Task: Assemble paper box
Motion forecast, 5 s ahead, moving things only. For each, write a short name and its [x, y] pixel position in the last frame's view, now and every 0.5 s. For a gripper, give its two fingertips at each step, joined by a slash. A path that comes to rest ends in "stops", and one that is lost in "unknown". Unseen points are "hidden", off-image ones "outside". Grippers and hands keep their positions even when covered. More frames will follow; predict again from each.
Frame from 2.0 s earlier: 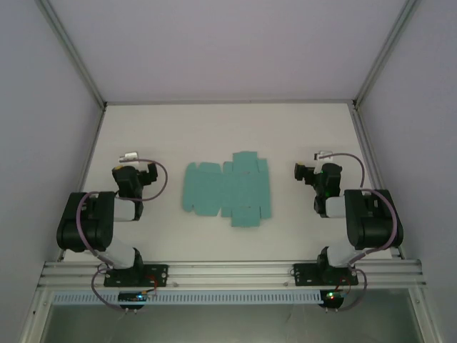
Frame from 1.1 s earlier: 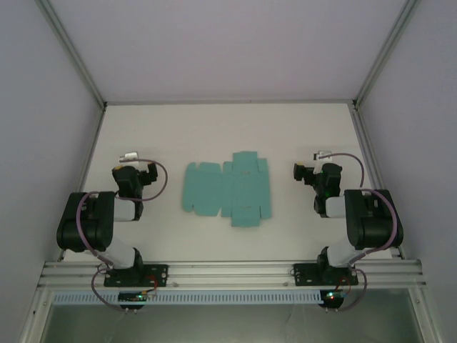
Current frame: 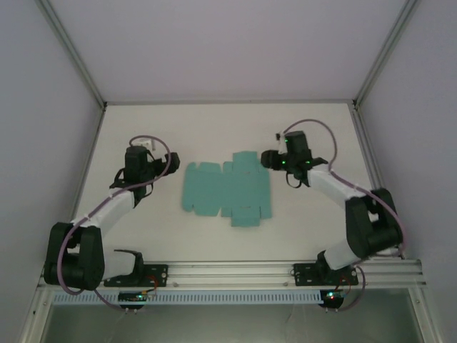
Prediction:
teal paper box: [228, 189] [227, 189] [225, 184] [215, 150] [216, 149] [219, 160] [228, 180] stops
robot's left gripper: [151, 159]/[173, 154] [180, 180]/[195, 175] [195, 170]/[195, 170] [180, 144]/[180, 144] [179, 141]/[179, 141] [154, 159]/[171, 150] [168, 156]/[185, 148] [203, 147]/[214, 144] [220, 151]/[224, 149] [223, 149]/[225, 148] [183, 160]/[198, 154]
robot's right gripper: [263, 155]/[273, 156] [248, 174]/[255, 175] [248, 170]/[255, 171] [257, 151]/[268, 152] [255, 154]/[256, 154] [252, 162]/[252, 162] [245, 160]/[245, 159] [243, 155]/[243, 155] [244, 154]/[244, 154] [246, 155]/[246, 155] [247, 156]/[247, 156]

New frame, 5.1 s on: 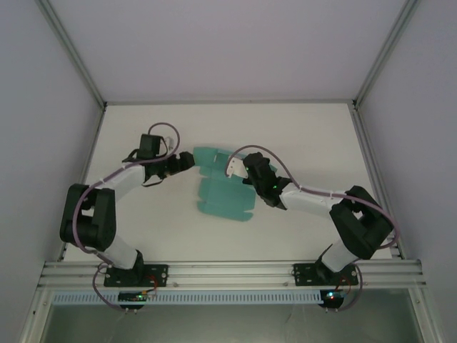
teal paper box: [231, 182] [233, 184] [232, 185] [228, 187] [231, 186] [230, 173] [231, 170] [233, 170] stops
robot's left gripper: [176, 167]/[193, 160] [180, 175]/[198, 171] [198, 172]/[215, 171] [203, 171]/[218, 173] [190, 160]/[212, 162] [161, 147]/[183, 142] [175, 156]/[196, 154] [176, 156]/[197, 156] [180, 153]/[197, 151] [196, 150]/[212, 148] [173, 160]/[192, 154]
robot's right gripper: [247, 157]/[247, 157] [248, 158]/[248, 158] [248, 159]/[248, 159] [249, 161]/[249, 161] [250, 160]/[250, 160] [239, 147]/[239, 147] [236, 150]/[236, 150] [238, 149]/[238, 149] [238, 146]/[238, 146] [240, 147]/[240, 146] [245, 146]/[245, 146]

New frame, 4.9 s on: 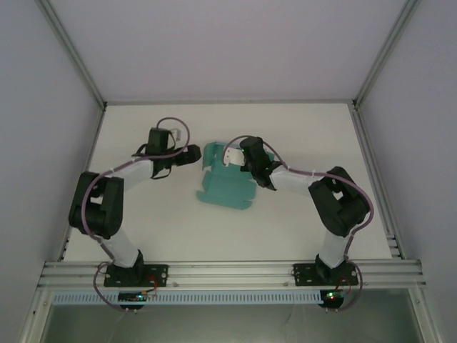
teal paper box: [233, 173] [233, 175] [233, 177] [233, 179] [234, 178] [233, 179] [232, 181] [230, 181] [230, 180] [228, 181] [226, 183]
robot's left gripper: [179, 155]/[198, 150] [185, 157]/[200, 154] [205, 157]/[216, 159] [187, 156]/[207, 158] [199, 156]/[210, 156] [205, 164]/[215, 167] [205, 167]/[215, 170] [211, 160]/[215, 162] [214, 156]/[214, 156] [213, 158]/[214, 159] [215, 160]/[216, 160]
robot's right gripper: [244, 147]/[244, 146] [246, 146]/[246, 146] [244, 149]/[244, 149] [244, 151]/[244, 151] [243, 150]/[243, 150] [241, 156]/[241, 156] [239, 160]/[239, 160] [239, 161]/[239, 161] [240, 159]/[240, 159] [239, 159]/[239, 159] [242, 161]/[260, 140]

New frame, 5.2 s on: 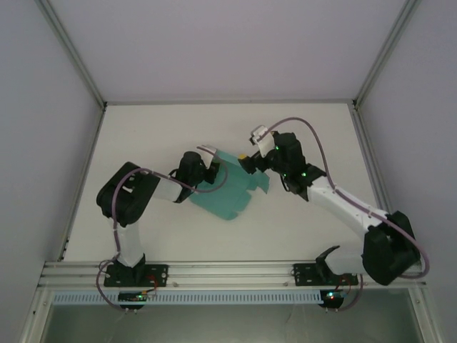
teal paper box: [226, 183] [225, 181] [224, 181] [223, 181] [221, 179] [219, 175] [215, 169] [217, 168] [215, 167] [214, 171] [211, 173]
robot's left gripper: [218, 160]/[218, 160] [219, 160]/[220, 160] [210, 161]/[218, 164] [206, 160]/[212, 161] [210, 157]/[211, 157] [204, 153]/[204, 153] [208, 155]/[208, 155] [210, 155]/[211, 155] [208, 153]/[209, 153] [205, 152]/[206, 152] [200, 159]/[204, 159]
robot's right gripper: [241, 153]/[262, 136] [230, 155]/[247, 143] [225, 156]/[243, 141] [226, 155]/[244, 141] [224, 153]/[242, 139] [244, 161]/[264, 149] [241, 160]/[254, 151] [241, 164]/[249, 158] [242, 162]/[242, 162] [241, 160]/[241, 160] [239, 167]/[239, 166]

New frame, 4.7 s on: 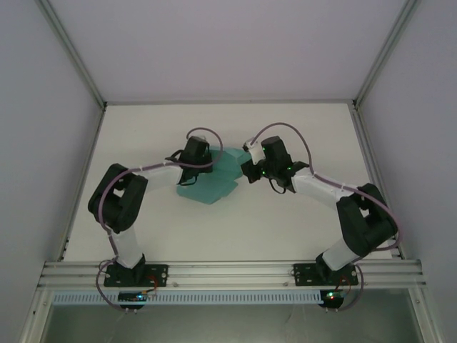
robot's right gripper: [241, 165]/[241, 164] [238, 167]/[239, 167] [239, 167]/[239, 167] [240, 167]/[240, 167] [244, 167]/[244, 167] [245, 165]/[246, 165] [248, 160]/[270, 149] [241, 150]/[263, 140] [230, 148]/[253, 139] [251, 165]/[275, 158] [238, 160]/[262, 153]

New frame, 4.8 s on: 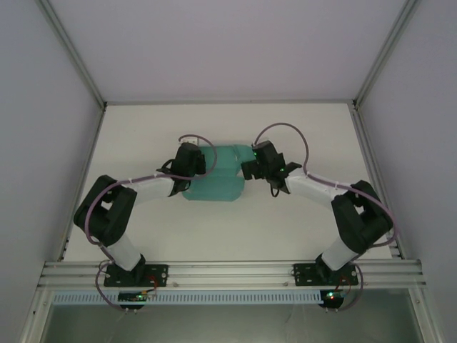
teal paper box: [216, 171] [214, 171] [214, 169] [213, 169] [216, 169] [223, 168] [227, 167] [232, 166] stops
robot's left gripper: [198, 155]/[199, 155] [200, 155]/[201, 155] [195, 152]/[196, 152] [199, 150]/[200, 150] [200, 151]/[201, 151] [204, 149]/[205, 149] [207, 149]/[208, 149] [209, 151]/[210, 151] [214, 150]/[215, 150] [212, 151]/[213, 151] [208, 151]/[209, 151]
robot's right gripper: [246, 165]/[270, 158] [231, 161]/[253, 153] [253, 157]/[277, 149] [255, 160]/[268, 157] [233, 168]/[241, 163] [240, 153]/[242, 153] [244, 150]/[249, 150] [245, 145]/[247, 145] [252, 144]/[254, 144] [248, 146]/[254, 146] [243, 148]/[248, 148]

